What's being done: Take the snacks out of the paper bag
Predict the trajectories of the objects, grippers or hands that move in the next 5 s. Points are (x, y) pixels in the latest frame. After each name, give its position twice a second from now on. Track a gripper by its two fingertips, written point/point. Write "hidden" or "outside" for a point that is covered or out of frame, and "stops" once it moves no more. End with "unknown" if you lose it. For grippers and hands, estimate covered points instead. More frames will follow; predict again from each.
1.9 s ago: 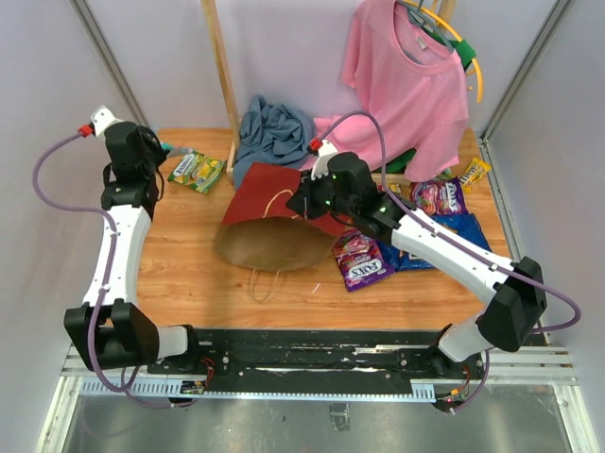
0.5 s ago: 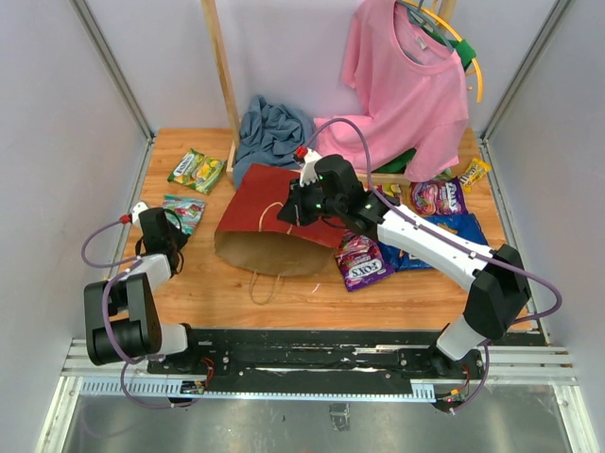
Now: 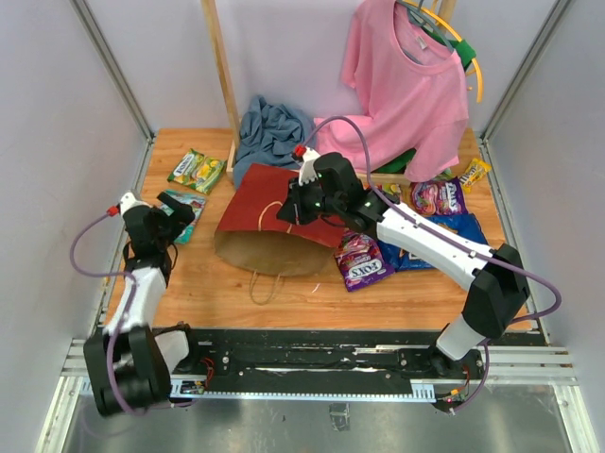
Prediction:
robot's left gripper: (167, 226)/(189, 205) (182, 209)/(200, 203) (234, 265)/(243, 257) (242, 265)/(250, 261) (263, 265)/(271, 258) (279, 266)/(287, 259) (299, 244)/(305, 235) (294, 223)/(306, 208) (297, 215)/(311, 202) (295, 207)/(298, 205) (284, 202)/(287, 201)
robot's right gripper: (278, 215)/(278, 215) (277, 213)/(277, 213) (270, 204)/(270, 204) (269, 206)/(269, 205) (263, 189)/(263, 189) (262, 178)/(262, 178) (269, 186)/(269, 186) (276, 191)/(276, 191) (277, 193)/(277, 193) stops

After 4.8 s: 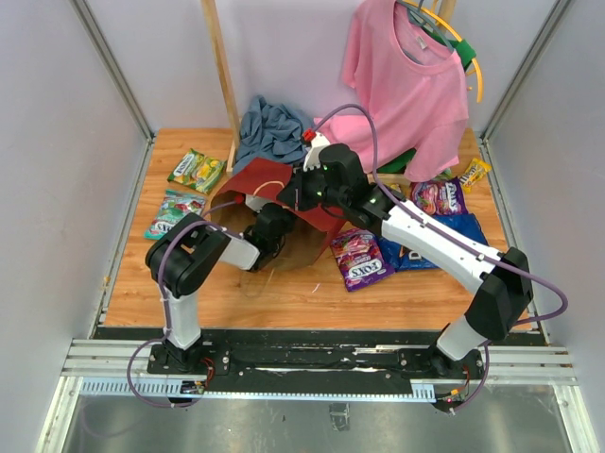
robot's left gripper: (289, 203)/(289, 203) (278, 206)/(298, 196) (300, 207)/(300, 207) (290, 211)/(303, 205) (297, 210)/(301, 208) (293, 214)/(306, 207) (296, 213)/(302, 210) (300, 212)/(300, 212) (293, 217)/(309, 209) (300, 215)/(300, 215) (290, 212)/(309, 206)
robot's right gripper: (278, 197)/(278, 197) (279, 198)/(279, 198) (281, 199)/(282, 199) (281, 200)/(282, 200) (281, 202)/(283, 201) (284, 204)/(285, 203) (285, 204)/(286, 204) (285, 205)/(285, 204) (284, 205)/(285, 205) stops

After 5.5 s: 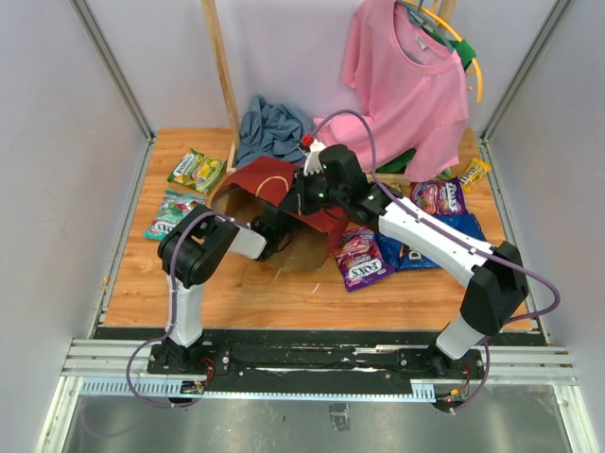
red paper bag: (277, 214) (280, 210) (287, 183) (288, 201) (299, 222) (278, 223) (256, 225) (264, 214) (287, 206) (292, 205) (292, 202)
purple Fox's candy packet: hidden hidden hidden (249, 195) (202, 194) (169, 205) (156, 209) (153, 213) (161, 217) (229, 205) (234, 222)
robot's left gripper: (307, 209)/(307, 209) (289, 201)/(289, 201) (276, 195)/(276, 195) (233, 195)/(233, 195) (179, 205)/(179, 205) (149, 216)/(149, 216) (133, 221)/(133, 221) (129, 224)/(129, 223) (147, 224)/(147, 224) (215, 205)/(215, 205) (208, 210)/(208, 210)
robot's right gripper: (279, 207)/(280, 207) (277, 204)/(277, 204) (283, 204)/(283, 204) (296, 186)/(297, 186) (300, 173)/(301, 172) (274, 167)/(274, 167) (245, 169)/(245, 169) (297, 168)/(298, 168) (325, 167)/(326, 167) (329, 168)/(330, 168) (334, 168)/(334, 168)

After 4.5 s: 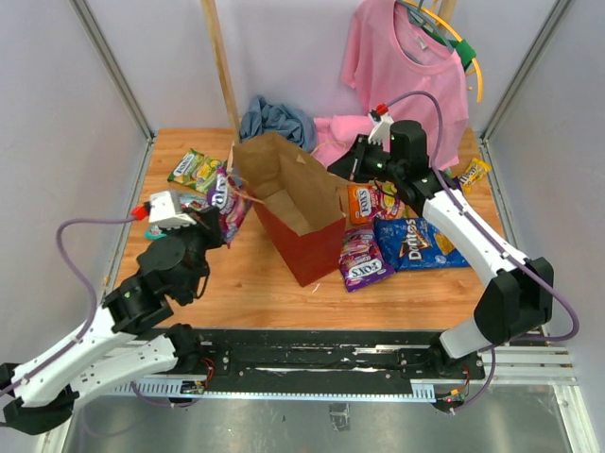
purple Fox's candy packet: (229, 205) (234, 222) (240, 239) (241, 239) (241, 236) (228, 236) (221, 235) (220, 235) (224, 235) stops
robot's left gripper: (214, 205)/(214, 205) (207, 208)/(207, 208) (208, 230)/(227, 221) (216, 216)/(217, 216) (229, 235)/(229, 235) (207, 232)/(208, 231) (194, 227)/(196, 225) (175, 238)/(181, 232) (187, 241)/(197, 225) (195, 245)/(200, 229) (194, 243)/(196, 229)

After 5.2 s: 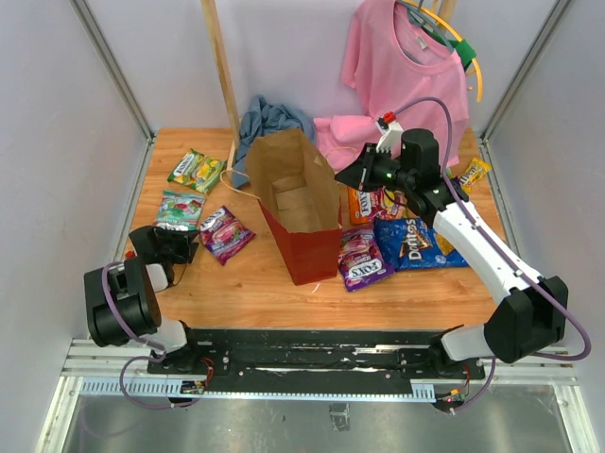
red paper bag: (296, 203) (297, 203) (297, 203) (297, 203) (297, 203) (297, 203) (297, 203) (307, 203) (315, 204) stops
teal Fox's candy packet: (177, 215) (176, 213) (175, 212) (175, 213) (175, 213) (175, 213) (174, 213) (180, 218) (187, 223) stops
purple Fox's candy packet: (226, 235) (225, 234) (221, 232) (214, 233) (214, 234) (214, 234) (214, 234) (219, 234) (234, 245) (242, 255) (242, 255)
robot's left gripper: (197, 243)/(197, 231) (198, 233)/(197, 228) (191, 226)/(191, 226) (172, 231)/(172, 230) (178, 247)/(184, 231) (184, 242)/(184, 229) (191, 238)/(190, 234) (187, 230)/(187, 230) (215, 243)/(216, 242) (207, 253)/(219, 235) (196, 246)/(208, 225)

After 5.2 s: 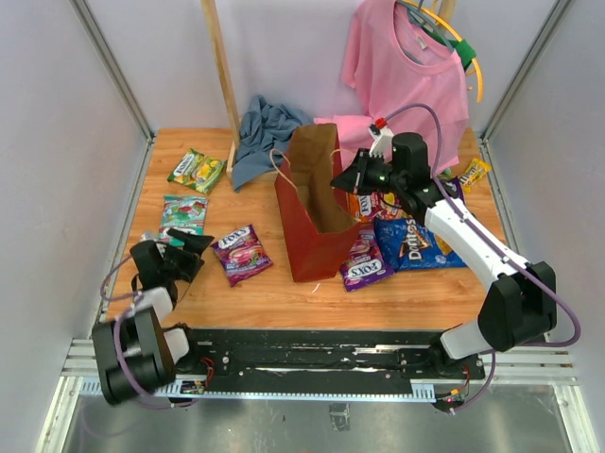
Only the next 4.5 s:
red paper bag: (315, 204) (315, 204) (315, 204) (315, 204) (315, 204) (315, 204) (316, 205) (309, 206) (296, 208) (292, 207)
purple Fox's candy packet: (242, 255) (242, 255) (242, 255) (242, 255) (236, 252) (219, 246) (209, 242) (219, 243) stops
robot's left gripper: (203, 260)/(211, 237) (206, 270)/(205, 244) (215, 258)/(211, 238) (213, 248)/(212, 242) (207, 238)/(207, 238) (187, 243)/(187, 242) (180, 237)/(180, 237) (184, 235)/(187, 229) (173, 238)/(188, 214) (167, 217)/(187, 196)
robot's right gripper: (332, 183)/(332, 183) (332, 183)/(332, 183) (332, 183)/(332, 183) (332, 183)/(332, 183) (332, 183)/(332, 183) (331, 184)/(332, 184) (332, 185)/(333, 185) (324, 186)/(325, 186) (306, 191)/(306, 190) (302, 194)/(328, 180)

